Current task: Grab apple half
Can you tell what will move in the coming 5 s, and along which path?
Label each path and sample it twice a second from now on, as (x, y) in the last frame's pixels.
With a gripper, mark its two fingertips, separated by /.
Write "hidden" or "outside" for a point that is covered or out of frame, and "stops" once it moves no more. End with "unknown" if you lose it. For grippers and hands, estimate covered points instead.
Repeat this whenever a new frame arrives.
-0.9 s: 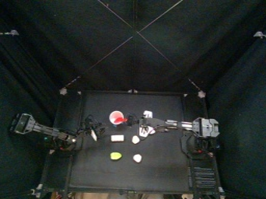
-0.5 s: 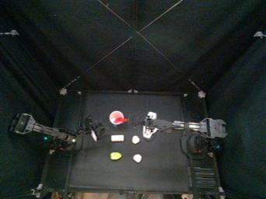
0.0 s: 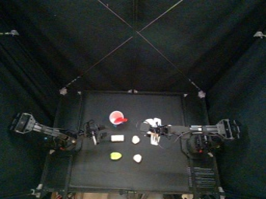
left gripper: (106, 126)/(108, 135) (107, 129)/(109, 138) (109, 132)/(110, 140) (110, 134)/(110, 143) stops
right gripper: (140, 133)/(140, 125) (141, 136)/(141, 129) (141, 139)/(141, 132) (141, 141)/(141, 134) (139, 142)/(138, 135) (136, 143)/(135, 135) (134, 143)/(133, 135) stops

